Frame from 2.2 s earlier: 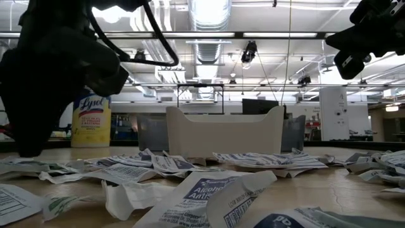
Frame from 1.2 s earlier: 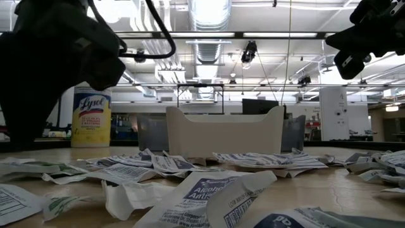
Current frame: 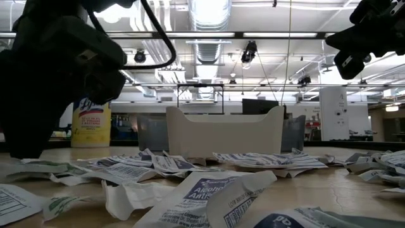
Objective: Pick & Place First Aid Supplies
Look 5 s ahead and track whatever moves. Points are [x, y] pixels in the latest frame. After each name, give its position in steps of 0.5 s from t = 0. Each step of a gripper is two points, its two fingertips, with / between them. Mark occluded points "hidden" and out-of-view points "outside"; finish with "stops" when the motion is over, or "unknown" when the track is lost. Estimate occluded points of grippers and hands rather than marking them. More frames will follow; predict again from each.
robot's left gripper: [19, 167]/[26, 165] [14, 171]/[21, 169] [8, 170]/[13, 168] [14, 168]/[14, 168] [20, 105]/[20, 105] [11, 104]/[11, 103] outside outside/[10, 158] outside/[12, 153] outside outside

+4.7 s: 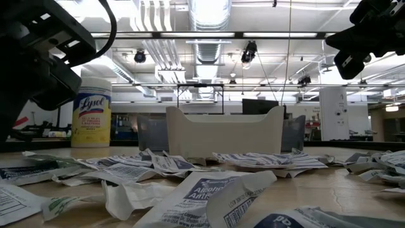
navy and white wipe packet: [19, 172] [19, 172] [19, 172] [16, 171] [5, 128] [63, 95] [138, 65] [176, 68] [184, 94] hidden hidden
green and white wipe packet: [58, 164] [59, 164] [59, 163] [55, 165] [45, 149] [51, 153] [61, 163] [65, 167] stops
robot's left gripper: outside outside outside/[2, 163] outside outside [104, 38]/[104, 38] [154, 38]/[154, 38] [177, 64]/[177, 64] [179, 92]/[179, 92] [167, 120]/[167, 120] [166, 124]/[166, 124]

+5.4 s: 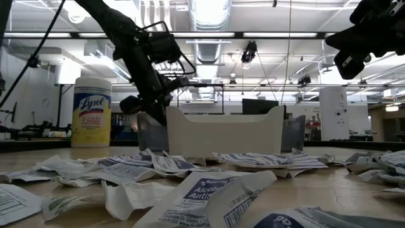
robot's left gripper: [170, 128]/[170, 128] [170, 128]/[170, 128] [174, 118]/[181, 112] [170, 73]/[179, 61] [146, 57]/[160, 42] [148, 46]/[161, 28] [151, 61]/[178, 27] outside outside outside outside

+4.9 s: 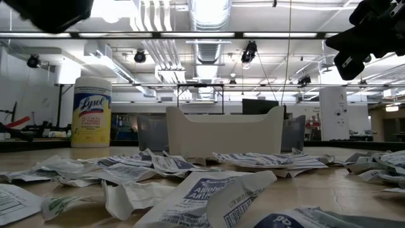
alcohol antiseptic wipe packet: [9, 203] [13, 200] [15, 200] [18, 202] [19, 202] [24, 203] [24, 201] [25, 198] [29, 193] [33, 189] [35, 187]
white printed wipe packet: hidden hidden hidden hidden hidden hidden [19, 214] [21, 212] [25, 208] [29, 204] [30, 202]
small green-lettered packet: [68, 206] [69, 204] [71, 204] [76, 205] [76, 206] [79, 208] [81, 209] [83, 208] [84, 205] [86, 202] [87, 201]
robot's right gripper: [326, 43]/[326, 43] [327, 47]/[327, 47] [328, 50]/[328, 50] stops

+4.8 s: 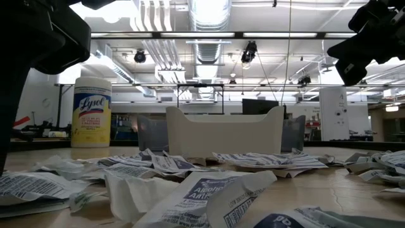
alcohol antiseptic wipe packet: [35, 187] [35, 187] [37, 187] [112, 111] [186, 34] [212, 24] [204, 58] [194, 88] [188, 105] [188, 111] hidden
robot's left gripper: outside outside outside outside [154, 57]/[154, 57] outside [200, 49]/[200, 49] [184, 85]/[184, 85] [180, 102]/[180, 102] [177, 118]/[177, 118] [171, 135]/[171, 135]

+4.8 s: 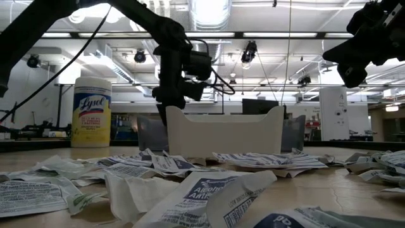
robot's left gripper: [169, 133]/[169, 133] [169, 137]/[169, 137] [164, 133]/[164, 133] [157, 95]/[158, 94] [148, 41]/[153, 35] [112, 13]/[122, 2] [75, 63]/[79, 57] [35, 109]/[35, 107] [42, 123]/[31, 126] [27, 135]/[20, 136] [29, 150]/[27, 148]

